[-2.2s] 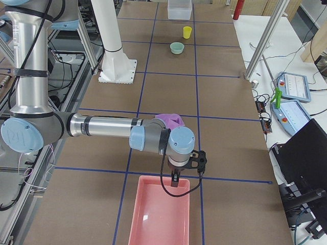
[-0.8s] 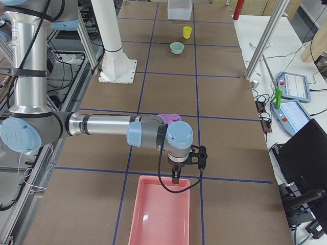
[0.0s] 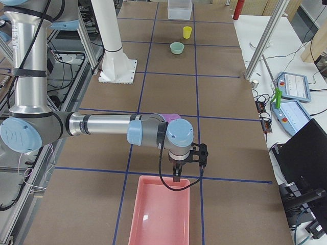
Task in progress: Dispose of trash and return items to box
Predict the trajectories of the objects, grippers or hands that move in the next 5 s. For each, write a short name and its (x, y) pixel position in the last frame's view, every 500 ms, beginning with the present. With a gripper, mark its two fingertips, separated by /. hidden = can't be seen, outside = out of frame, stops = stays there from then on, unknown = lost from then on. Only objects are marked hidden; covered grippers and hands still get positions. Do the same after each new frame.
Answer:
yellow cup: (187, 33) (187, 33) (187, 33) (187, 33) (187, 33) (188, 22) (189, 10) (188, 0) (181, 0) (175, 1) (175, 2)
robot's left gripper: outside (193, 2)/(193, 6) (191, 15)/(193, 19) (188, 23)/(190, 27) (186, 28)/(187, 32) (185, 31)/(185, 31) (186, 18)/(186, 18) outside outside outside (174, 1)/(174, 1)

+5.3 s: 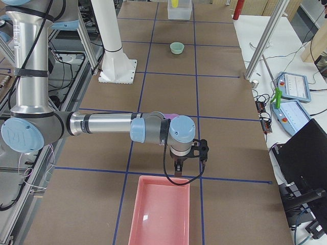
mint green bowl: (177, 48) (177, 48) (177, 48) (177, 48) (177, 48) (177, 48) (177, 48) (177, 49) (177, 44) (178, 30) (178, 16)
robot's left gripper: (174, 2)/(174, 2) (174, 2)/(173, 2) outside/(177, 0) outside outside/(184, 4) (177, 21)/(179, 25) (177, 39)/(179, 43) (176, 46)/(178, 49) (174, 47)/(174, 47) (175, 37)/(175, 38) (176, 16)/(176, 16)

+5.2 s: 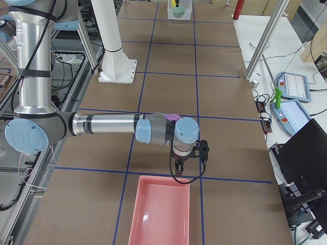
mint green bowl: (178, 11) (184, 2) (185, 1) (186, 2) (187, 6) (185, 6) (183, 7) stops
robot's left gripper: (176, 11)/(176, 11) outside outside outside (185, 4)/(185, 4) (183, 6)/(183, 6) (180, 6)/(180, 6) (180, 6)/(180, 9) (182, 3)/(182, 9) outside/(187, 2) outside
robot's right gripper: (178, 154)/(178, 172) (179, 153)/(178, 172) (179, 152)/(178, 170) (180, 151)/(179, 169) (180, 150)/(179, 169) (179, 151)/(179, 169) (179, 151)/(179, 169) (179, 151)/(179, 169) (179, 151)/(179, 169) (179, 151)/(178, 169) (181, 138)/(181, 154)

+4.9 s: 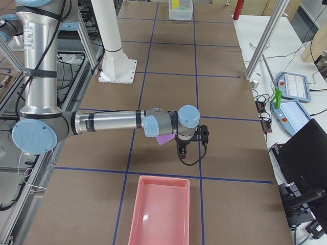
purple cloth: (168, 128) (168, 128) (168, 128) (168, 128) (169, 126) (171, 124) (174, 137) (176, 152) (169, 175) (161, 199) (156, 217)
robot's right gripper: (180, 142)/(181, 158) (179, 127)/(179, 142) (179, 118)/(179, 131) (173, 116)/(174, 129) (173, 114)/(174, 121) (177, 115)/(177, 115) (183, 115)/(183, 115) (181, 143)/(181, 144) (165, 172)/(165, 173) (159, 197)/(158, 198) (164, 214)/(164, 215)

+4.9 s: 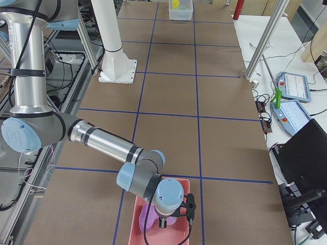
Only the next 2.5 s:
purple cloth: (156, 216) (158, 219) (161, 221) (163, 223) stops
robot's left gripper: outside/(193, 1) outside/(192, 2) outside/(193, 2) outside/(192, 1) outside outside
robot's right gripper: (162, 210)/(162, 212) (166, 215)/(166, 220) (178, 195)/(180, 215) (191, 153)/(192, 173) (192, 136)/(191, 155) (179, 148)/(178, 166)

